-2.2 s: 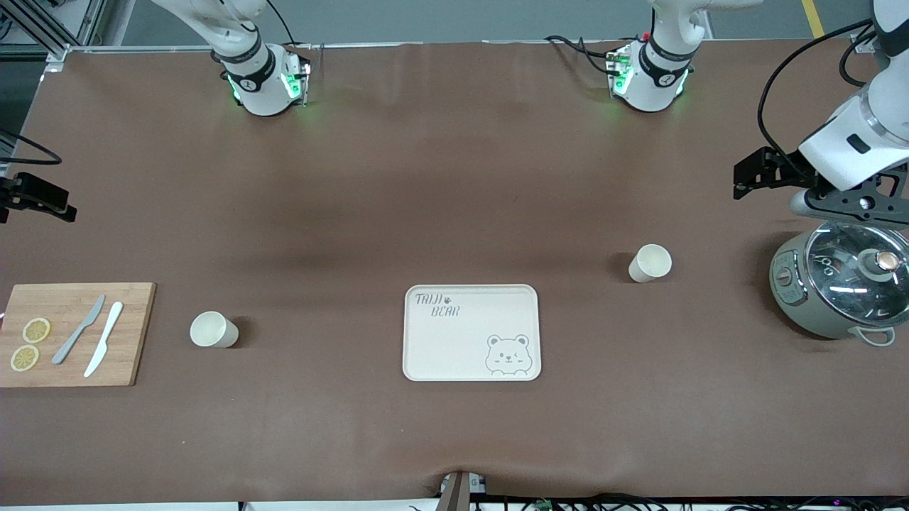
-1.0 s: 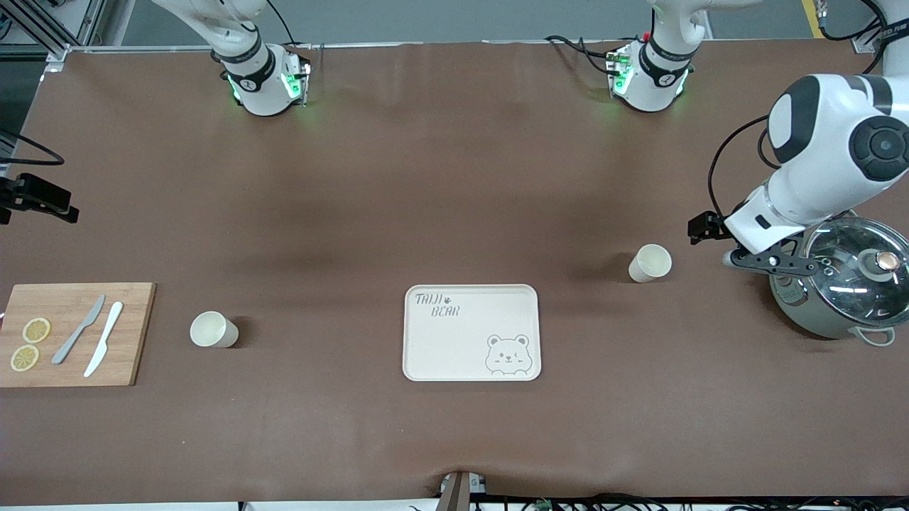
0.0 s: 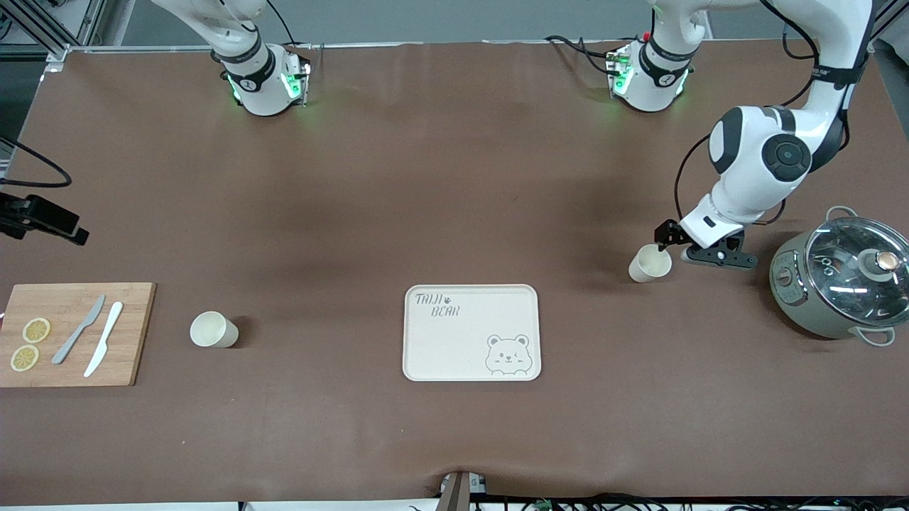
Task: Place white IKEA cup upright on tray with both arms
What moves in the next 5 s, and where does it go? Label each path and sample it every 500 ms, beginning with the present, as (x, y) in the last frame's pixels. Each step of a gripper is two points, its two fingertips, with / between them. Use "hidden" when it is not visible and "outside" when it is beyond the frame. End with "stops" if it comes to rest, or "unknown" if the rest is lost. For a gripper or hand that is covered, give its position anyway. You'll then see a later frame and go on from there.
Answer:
white cup: (650, 263) (650, 263) (650, 263) (652, 263) (641, 265) (604, 271) (567, 277) (541, 283) (520, 290) (519, 296) (520, 301)
robot's left gripper: (661, 249)/(702, 254) (654, 254)/(693, 259) (648, 261)/(685, 267) (660, 266)/(680, 269) (668, 272)/(671, 272) (641, 280)/(645, 280) (585, 283)/(588, 282) (541, 274)/(544, 273) (528, 289)/(531, 288) (526, 295)/(529, 294) (529, 301)/(532, 300)
robot's right gripper: (29, 234)/(86, 240) (35, 235)/(91, 245) (36, 236)/(92, 245) (56, 238)/(114, 246) (54, 238)/(112, 247) (51, 238)/(107, 247) (57, 248)/(112, 256) (61, 263)/(115, 261) (112, 308)/(167, 302) (95, 341)/(145, 332) (129, 351)/(174, 340)

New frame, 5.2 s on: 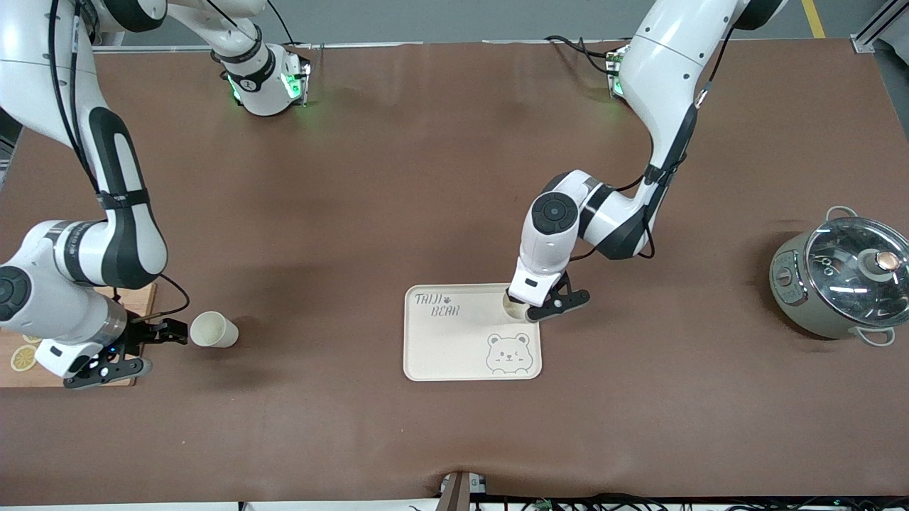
white cup: (213, 329) (213, 329) (213, 329) (213, 329) (213, 329) (216, 333) (224, 335) (270, 339) (351, 332) (394, 330) (415, 331)
robot's left gripper: (530, 302)/(533, 301) (530, 303)/(533, 302) (528, 307)/(533, 305) (516, 312)/(547, 302) (519, 312)/(557, 298) (552, 300)/(594, 283) (683, 305)/(732, 294) (740, 303)/(791, 298) (748, 294)/(801, 294) (800, 283)/(852, 289) (752, 237)/(805, 243)
robot's right gripper: (139, 351)/(183, 340) (151, 344)/(193, 334) (162, 345)/(203, 334) (173, 344)/(213, 334) (184, 344)/(215, 336) (202, 342)/(205, 341) (213, 342)/(215, 342) (258, 342)/(260, 342) (338, 331)/(340, 331) (392, 336)/(394, 337) (413, 338)/(414, 338)

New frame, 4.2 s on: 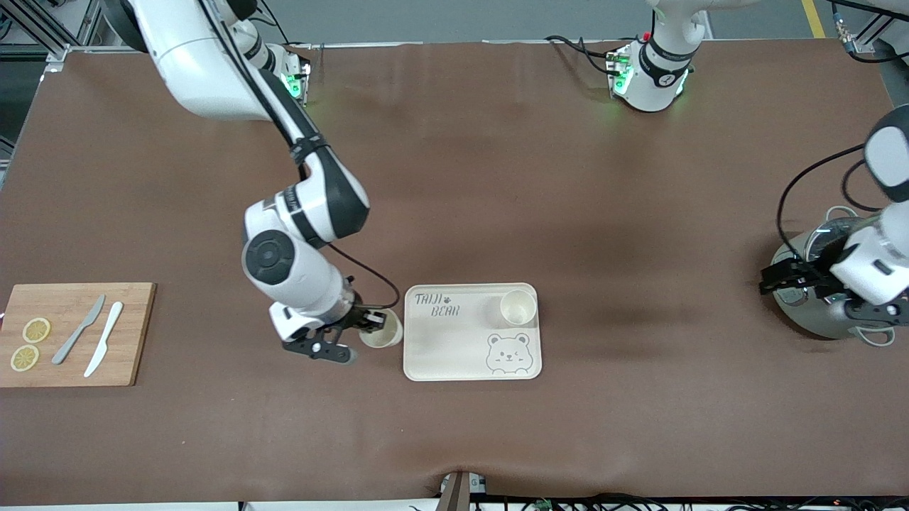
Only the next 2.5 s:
white cup: (381, 329) (402, 330) (423, 332) (433, 333) stops
robot's left gripper: (762, 291)/(814, 294) (790, 270)/(842, 276) (742, 219)/(797, 227) (724, 196)/(780, 207) (711, 202)/(767, 214) (714, 205)/(772, 216)
robot's right gripper: (368, 328)/(369, 328) (398, 341)/(400, 341) (418, 335)/(419, 335) (421, 333)/(425, 333) (403, 329)/(436, 334) (308, 270)/(357, 276)

